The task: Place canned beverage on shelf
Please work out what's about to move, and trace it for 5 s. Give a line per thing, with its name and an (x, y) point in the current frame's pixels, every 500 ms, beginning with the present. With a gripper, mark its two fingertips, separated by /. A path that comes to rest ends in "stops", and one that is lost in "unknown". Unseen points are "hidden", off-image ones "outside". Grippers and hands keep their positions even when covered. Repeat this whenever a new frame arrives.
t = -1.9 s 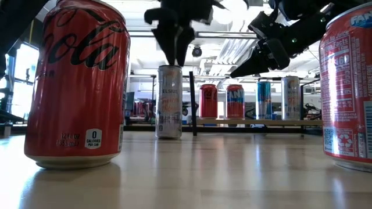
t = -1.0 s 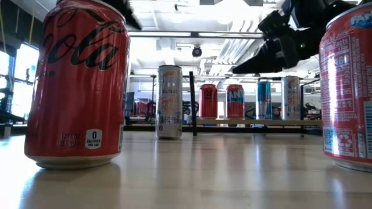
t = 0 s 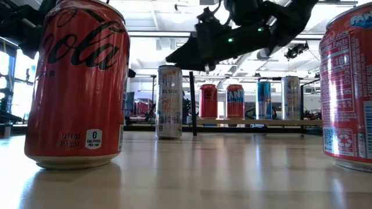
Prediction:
white Celsius can: (169, 102) (169, 102) (173, 98) (197, 72) (258, 48) (288, 53) (287, 69) (286, 85) (285, 94) stops
robot's left gripper: (136, 65)/(136, 65) (136, 66)/(136, 66) (137, 63)/(137, 63) (137, 63)/(137, 63) (136, 62)/(136, 62) (136, 62)/(136, 62) (135, 58)/(135, 58) stops
robot's right gripper: (167, 60)/(175, 67) (162, 68)/(170, 74) (164, 70)/(169, 75) (188, 34)/(187, 42) (260, 14)/(255, 20) (289, 23)/(287, 26) (284, 56)/(289, 58) (274, 65)/(282, 68) (275, 71)/(283, 74) (275, 69)/(284, 72) (277, 61)/(286, 65)

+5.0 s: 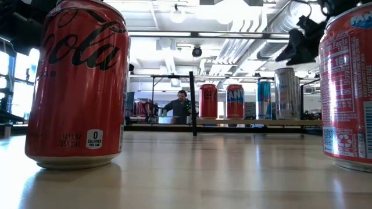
white Celsius can: (285, 94) (285, 94) (285, 94) (285, 94) (285, 94) (285, 94) (290, 93) (296, 93) (298, 94) stops
robot's right gripper: (277, 61)/(286, 65) (277, 52)/(284, 55) (259, 52)/(260, 52) (253, 50)/(253, 50) (257, 63)/(257, 63) (268, 77)/(268, 77) (274, 79)/(274, 79) (283, 79)/(283, 79) (289, 78)/(289, 78) stops

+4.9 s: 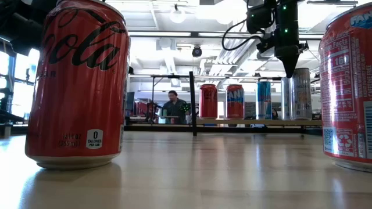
robot's left gripper: (133, 61)/(133, 61) (133, 63)/(133, 63) (132, 64)/(132, 64) (132, 64)/(132, 64) (132, 64)/(132, 64) (132, 64)/(132, 64) (131, 68)/(131, 68) (131, 68)/(131, 68) (131, 68)/(131, 68) (133, 63)/(133, 63) (141, 48)/(141, 48)
robot's right gripper: (290, 78)/(290, 78) (290, 78)/(290, 78) (287, 78)/(287, 78) (286, 77)/(286, 77) (285, 75)/(285, 75) (285, 74)/(285, 74) (283, 81)/(283, 81) (299, 89)/(299, 89) (308, 89)/(308, 89) (309, 87)/(309, 87) (289, 63)/(289, 63)

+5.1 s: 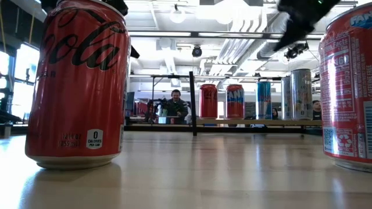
robot's left gripper: (140, 48)/(140, 48) (131, 46)/(131, 46) (114, 57)/(114, 57) (103, 62)/(106, 63) (100, 77)/(110, 80) (96, 87)/(107, 90) (95, 95)/(106, 98) (98, 88)/(106, 89) (116, 69)/(123, 67) (150, 67)/(157, 61) (174, 78)/(180, 73)
robot's right gripper: (275, 53)/(275, 53) (239, 41)/(239, 41) (254, 57)/(254, 57) (256, 54)/(256, 54) (256, 55)/(256, 55) (257, 58)/(257, 58) (257, 59)/(257, 59) (257, 59)/(257, 59) (258, 60)/(258, 60) (259, 66)/(259, 66) (259, 66)/(259, 66)

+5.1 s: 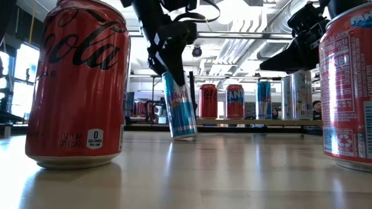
blue and silver Red Bull can: (180, 105) (178, 106) (176, 106) (177, 106) (180, 106) (183, 106) (187, 105) (220, 84) (250, 78) (265, 89) (269, 96)
robot's left gripper: (177, 79)/(183, 74) (177, 77)/(184, 71) (174, 57)/(178, 55) (154, 51)/(154, 50) (150, 76)/(150, 76) (166, 79)/(166, 79) (172, 77)/(172, 77) stops
robot's right gripper: (259, 66)/(259, 66) (259, 67)/(259, 67) (258, 68)/(258, 68) (246, 67)/(246, 67) (193, 62)/(201, 68) (169, 71)/(183, 77) (169, 78)/(180, 82) (195, 60)/(196, 61) (246, 48)/(243, 48) (255, 71)/(255, 70) (254, 82)/(256, 80)

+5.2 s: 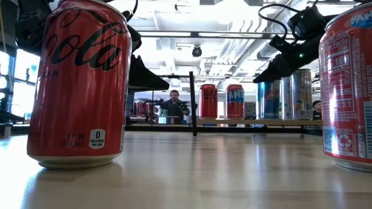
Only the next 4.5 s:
robot's right gripper: (254, 82)/(256, 80) (252, 77)/(257, 74) (252, 66)/(257, 66) (265, 76)/(265, 76) (273, 84)/(273, 84) (271, 80)/(271, 80) (270, 60)/(270, 60) (318, 31)/(315, 33) outside/(318, 20) outside/(321, 30)

